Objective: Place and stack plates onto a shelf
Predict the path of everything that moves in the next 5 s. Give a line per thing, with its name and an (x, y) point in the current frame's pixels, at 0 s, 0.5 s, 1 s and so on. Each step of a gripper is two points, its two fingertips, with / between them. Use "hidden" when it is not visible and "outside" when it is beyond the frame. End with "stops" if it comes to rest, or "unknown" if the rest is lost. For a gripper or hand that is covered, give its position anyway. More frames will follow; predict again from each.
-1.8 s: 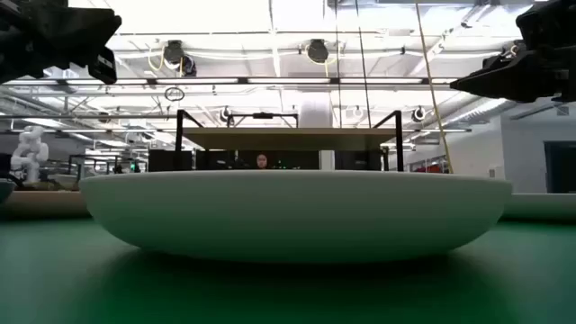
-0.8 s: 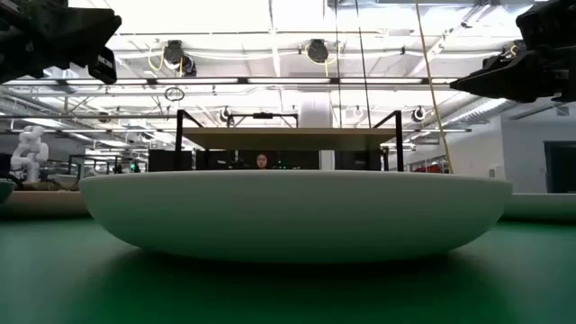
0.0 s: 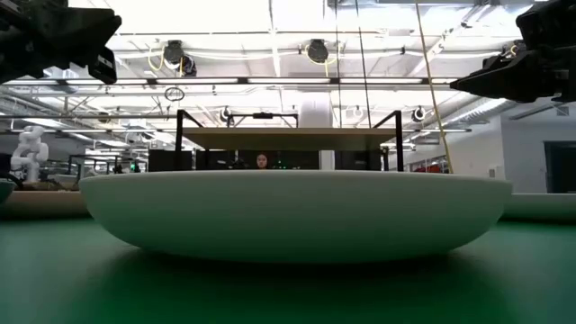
robot's right gripper: (460, 88)/(451, 87) (460, 88)/(451, 87) (460, 88)/(451, 87) (460, 88)/(451, 87) (460, 69)/(451, 80) (458, 35)/(449, 50) (433, 66)/(428, 75) (422, 95)/(425, 96) (429, 143)/(430, 138) (440, 167)/(442, 160) (449, 195)/(449, 186)

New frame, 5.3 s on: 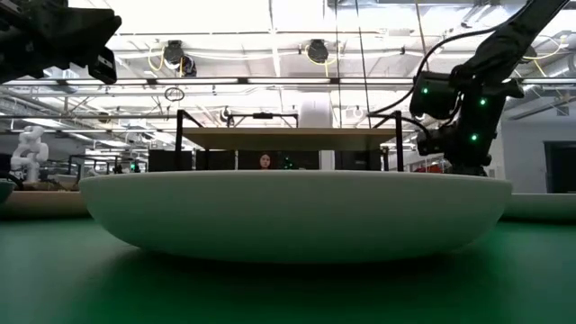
black plate: hidden hidden (438, 149) (391, 93) (348, 81) (337, 112) (341, 118) stops
robot's left gripper: (119, 20)/(112, 14) (118, 20)/(112, 14) (118, 20)/(112, 14) (118, 20)/(112, 14) (118, 20)/(112, 14) (118, 20)/(112, 14) (118, 20)/(112, 14) (119, 20)/(112, 14) (119, 20)/(112, 14) (119, 20)/(112, 14) outside
robot's right gripper: (452, 201)/(453, 193) (445, 197)/(445, 197) (430, 145)/(430, 145) (384, 62)/(384, 62) (327, 79)/(327, 79) (332, 108)/(332, 108) (330, 107)/(331, 106) (316, 68)/(317, 69) (376, 2)/(374, 6) outside outside

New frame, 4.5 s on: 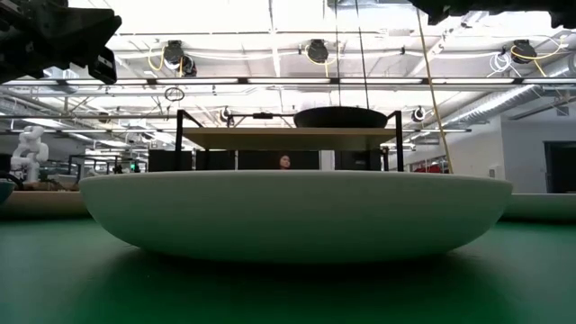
robot's left gripper: (119, 20)/(112, 14) outside outside (168, 55)/(167, 50) (138, 127)/(136, 125) (180, 146)/(176, 147) (255, 147)/(251, 151) (256, 168)/(245, 177) (251, 185)/(240, 194) (257, 205)/(250, 214) (267, 113)/(267, 113)
robot's right gripper: outside outside outside outside outside/(393, 0) outside/(393, 5) outside/(400, 2) outside stops

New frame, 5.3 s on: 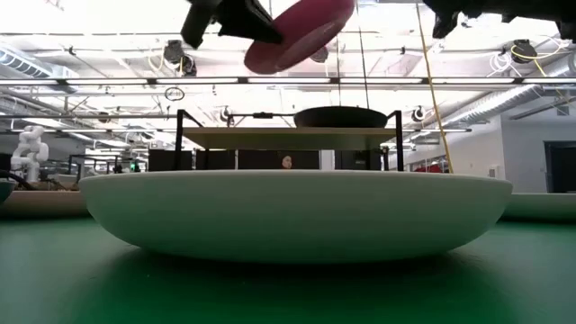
red plate: (300, 32) (316, 71) (332, 98) (336, 107) (334, 109) (334, 109) (331, 112) stops
robot's left gripper: (283, 37)/(283, 38) (303, 69)/(303, 69) (318, 103)/(318, 103) (315, 112)/(315, 113) (319, 111)/(317, 112) (321, 109)/(318, 112) (323, 80)/(318, 87) (288, 13)/(286, 6) outside (210, 16)/outside (208, 18)/(198, 1)
robot's right gripper: outside outside outside outside outside outside outside outside outside (387, 39)/(386, 42) (410, 100)/(406, 104)

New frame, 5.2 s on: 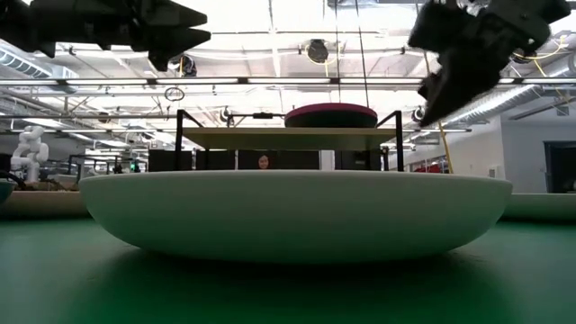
pale grey plate: (543, 206) (543, 206) (543, 206) (543, 204) (495, 177) (400, 68) (346, 9) (335, 41) (324, 100) (327, 103) (329, 107)
robot's left gripper: (211, 34)/(207, 18) (211, 39)/(209, 23) stops
robot's right gripper: (425, 126)/(421, 129) (471, 155)/(467, 157) (493, 168)/(488, 170) (520, 208)/(514, 208) (509, 178)/(509, 178) (431, 16)/(430, 16) outside (334, 41)/(334, 41) (325, 94)/(325, 94) (323, 93)/(324, 92) (326, 84)/(327, 82)

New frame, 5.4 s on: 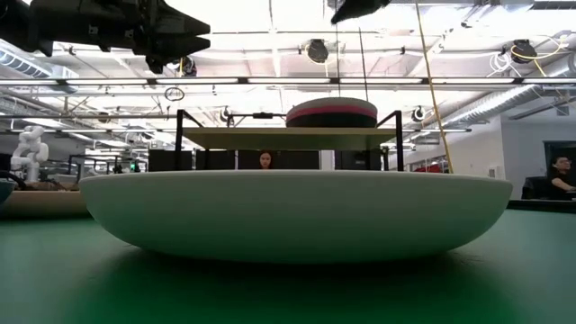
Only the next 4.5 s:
tan plate: hidden hidden hidden hidden hidden hidden hidden (101, 195) (90, 165) (107, 136)
robot's left gripper: (211, 42)/(210, 28) (206, 54)/(207, 44) (166, 99)/(168, 92) (106, 146)/(109, 151) (109, 175)/(112, 184) (128, 181)/(133, 187) (114, 200)/(120, 206) (117, 202)/(117, 203) (123, 160)/(124, 160) (154, 94)/(154, 94)
robot's right gripper: (333, 19)/(333, 21) outside outside outside stops

